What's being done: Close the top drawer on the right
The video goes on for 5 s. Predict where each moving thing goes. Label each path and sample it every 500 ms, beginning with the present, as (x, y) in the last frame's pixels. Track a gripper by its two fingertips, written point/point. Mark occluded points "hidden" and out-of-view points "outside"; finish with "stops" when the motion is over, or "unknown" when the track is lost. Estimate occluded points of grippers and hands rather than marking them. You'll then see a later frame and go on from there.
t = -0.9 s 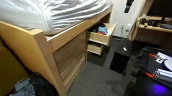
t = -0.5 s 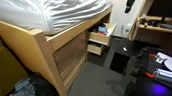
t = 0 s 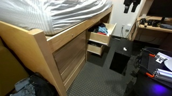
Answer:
gripper: (132, 12)/(125, 13) (132, 8)/(124, 7) outside outside outside outside outside (129, 12)/(121, 9) (128, 15)/(121, 13) (130, 21)/(122, 21) (132, 25)/(125, 26)

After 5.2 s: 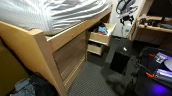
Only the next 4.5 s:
wooden drawer with colorful clothes: (101, 34) (101, 34) (101, 34) (101, 34) (101, 34) (100, 34) (99, 33) (94, 32) (88, 31) (87, 30)
gripper: (131, 24)/(124, 25) (131, 28)/(124, 31) (129, 31)/(123, 34) (124, 39)/(117, 40) (122, 39)/(116, 40) (119, 40)/(113, 40) (117, 40)/(111, 40) (109, 41)/(103, 40) (96, 40)/(90, 38) (96, 40)/(91, 38)

